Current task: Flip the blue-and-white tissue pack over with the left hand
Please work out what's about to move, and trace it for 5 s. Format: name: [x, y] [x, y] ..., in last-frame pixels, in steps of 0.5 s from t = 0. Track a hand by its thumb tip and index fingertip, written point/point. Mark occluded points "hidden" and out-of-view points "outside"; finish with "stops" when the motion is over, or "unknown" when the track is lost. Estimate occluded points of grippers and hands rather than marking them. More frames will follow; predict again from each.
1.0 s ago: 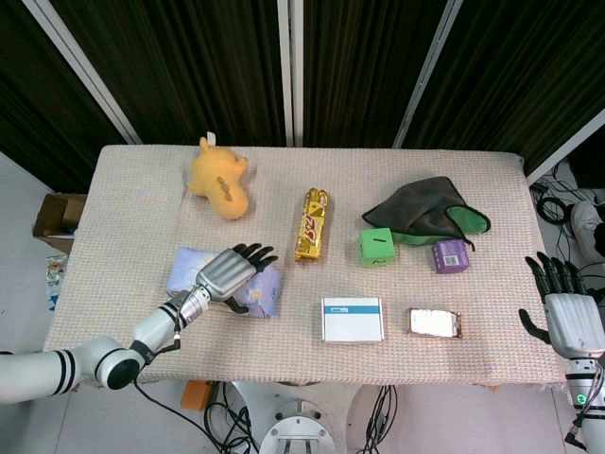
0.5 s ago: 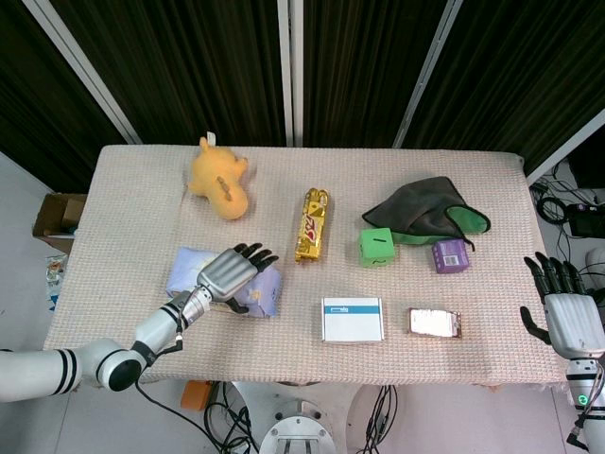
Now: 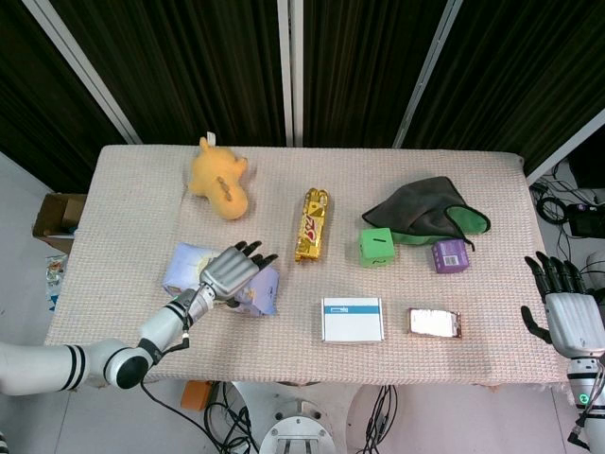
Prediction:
blue-and-white tissue pack: [220, 279] [247, 270] [244, 268] [224, 270] [217, 271] [219, 273] [226, 274] [235, 277] [242, 273] [216, 245] [203, 255]
left robot hand: [237, 305]/[277, 256] [243, 292]/[282, 233] [241, 283]/[249, 213] [219, 286]/[225, 216] [205, 286]/[211, 216] [197, 285]/[225, 229] [206, 287]/[246, 236] [222, 297]/[266, 243] [230, 291]/[264, 238] [201, 260]/[204, 205] [187, 272]/[181, 214]

